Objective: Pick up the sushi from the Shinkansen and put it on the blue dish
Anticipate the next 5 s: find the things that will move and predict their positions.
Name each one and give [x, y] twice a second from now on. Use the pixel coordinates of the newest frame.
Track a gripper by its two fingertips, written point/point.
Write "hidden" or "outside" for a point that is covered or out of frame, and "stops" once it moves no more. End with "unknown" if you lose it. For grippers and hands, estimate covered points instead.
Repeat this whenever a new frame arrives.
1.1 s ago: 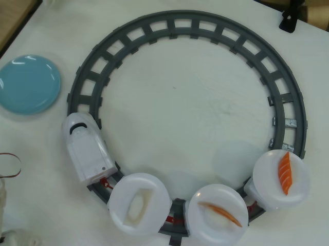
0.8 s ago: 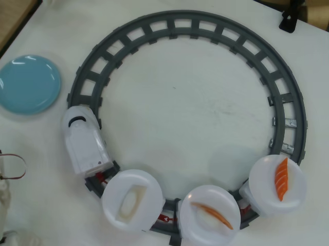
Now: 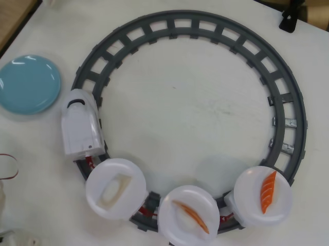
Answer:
white squid sushi: [114, 192] [104, 182] [96, 172] [89, 162] [83, 151] [79, 140] [75, 130] [77, 124] [37, 85] [20, 64] [29, 71]
white toy Shinkansen locomotive: [82, 125] [81, 113] [80, 101] [82, 92] [84, 82] [88, 74] [92, 66] [96, 60] [102, 52] [109, 45] [118, 39]
orange shrimp sushi: [190, 217] [175, 216] [162, 213] [150, 208] [138, 203] [127, 196] [117, 189] [110, 182] [101, 173] [93, 163] [86, 152]
striped salmon sushi: [269, 193] [259, 200] [248, 207] [237, 211] [224, 214] [211, 216] [197, 218] [187, 217] [174, 215] [160, 212] [148, 207]
white round plate: [116, 189] [107, 180] [99, 170] [92, 160] [86, 149] [83, 138] [80, 127] [78, 119] [77, 108] [78, 96] [80, 85]
white round plate: [189, 216] [175, 215] [162, 213] [150, 208] [138, 203] [127, 196] [117, 190] [110, 183] [102, 174] [94, 163] [88, 152]
white round plate: [263, 195] [252, 202] [241, 208] [229, 212] [216, 215] [203, 216] [190, 217] [180, 216] [167, 214] [154, 210] [142, 205]
white robot gripper: outside outside [31, 128]/[35, 146] [77, 125]/[80, 141] [77, 129]/[86, 146] [69, 131]/[79, 148] [66, 125]/[75, 140] [67, 122]/[73, 134] [27, 83]/[33, 94] [11, 61]/[17, 73] [20, 67]/[26, 80]

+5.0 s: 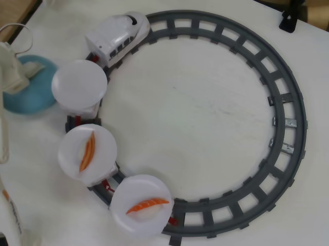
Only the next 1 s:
white toy Shinkansen locomotive: [118, 39] [126, 33] [135, 28]
orange shrimp sushi: [86, 152] [82, 140] [78, 129]
striped salmon sushi: [148, 207] [136, 201] [125, 194]
white round plate: [80, 85] [83, 74] [87, 64]
white round plate: [88, 152] [83, 141] [80, 131]
white round plate: [142, 205] [131, 198] [120, 191]
white robot gripper: [20, 67]/[26, 80] [11, 67]/[18, 81] outside

